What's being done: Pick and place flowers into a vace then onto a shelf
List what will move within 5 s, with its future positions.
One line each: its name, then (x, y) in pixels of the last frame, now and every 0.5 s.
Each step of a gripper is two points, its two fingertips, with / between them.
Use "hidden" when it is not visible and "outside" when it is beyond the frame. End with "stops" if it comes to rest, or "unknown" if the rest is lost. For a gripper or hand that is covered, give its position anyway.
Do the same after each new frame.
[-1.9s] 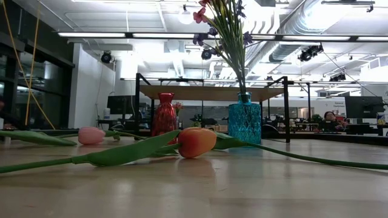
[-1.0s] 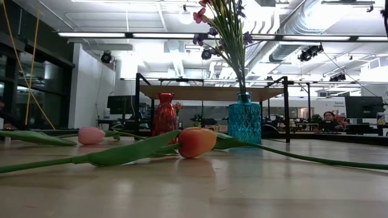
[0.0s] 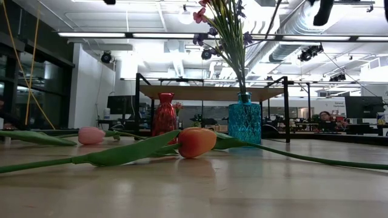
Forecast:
white flower bunch: (274, 13) (266, 16) (261, 21) (259, 22) (258, 23) (257, 25) (257, 27) (256, 29) (259, 31) (265, 34) (272, 36)
robot's left gripper: (111, 5)/outside (97, 33)/(104, 16) (95, 35)/(101, 19) (95, 35)/(102, 19) (96, 35)/(102, 19) (96, 34)/(103, 19) (98, 34)/(105, 19) (100, 34)/(107, 18) (99, 34)/(106, 18) (99, 34)/(105, 19) (98, 34)/(103, 19)
robot's right gripper: outside (263, 7)/(263, 7) (254, 25)/(254, 25) (254, 21)/(254, 21) (251, 29)/(251, 29) (250, 33)/(250, 33) (249, 42)/(249, 42) (247, 46)/(248, 49) (244, 41)/(245, 49) (248, 48)/(249, 58) (268, 47)/(266, 57)

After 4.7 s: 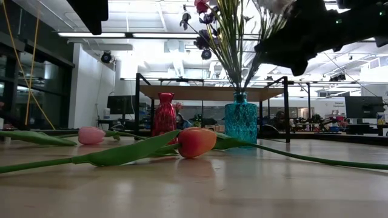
white flower bunch: (268, 35) (275, 36) (278, 37) (280, 38) (283, 38) stops
robot's left gripper: (98, 34)/(104, 19) (98, 34)/(103, 19) (72, 37)/(70, 30) (67, 37)/(63, 32) (63, 37)/(60, 31) (62, 37)/(58, 31) (49, 35)/(44, 27) outside outside/(10, 66) outside outside
robot's right gripper: (255, 49)/(255, 58) (277, 49)/(274, 60) (307, 50)/(299, 65) (347, 10)/(329, 38) outside outside outside outside outside outside outside

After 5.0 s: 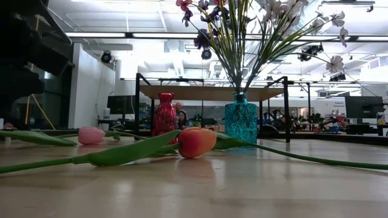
light pink tulip: (52, 137) (53, 136) (54, 136) hidden hidden hidden hidden (132, 23) (136, 29) (139, 35) (142, 41)
robot's left gripper: outside outside outside outside (47, 31)/(48, 31) outside (131, 1)/(131, 1) (134, 24)/(135, 23) (141, 35)/(142, 35) (143, 42)/(144, 41) (146, 49)/(147, 49)

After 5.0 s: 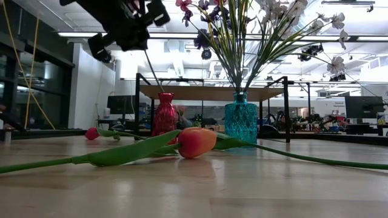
light pink tulip: (142, 41) (147, 47) (152, 51) (149, 59) (147, 63) stops
robot's left gripper: (146, 49)/(147, 49) (152, 55)/(153, 55) (156, 57)/(158, 56) (154, 62)/(164, 58) (152, 69)/(173, 62) (149, 73)/(170, 65) (132, 82)/(151, 74) (98, 87)/(124, 81) (100, 115)/(128, 108) (111, 127)/(135, 116) (115, 143)/(140, 133)

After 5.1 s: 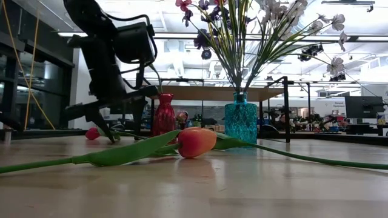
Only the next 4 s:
red tulip: (116, 134) (116, 134) (115, 134) (113, 134) (114, 136) (89, 130) (97, 61) hidden (150, 12)
robot's left gripper: (113, 145)/(139, 136) (103, 151)/(127, 145) (104, 152)/(120, 149) (103, 153)/(117, 151) (107, 152)/(108, 152) (81, 135)/(82, 135) (88, 35)/(90, 35) outside outside

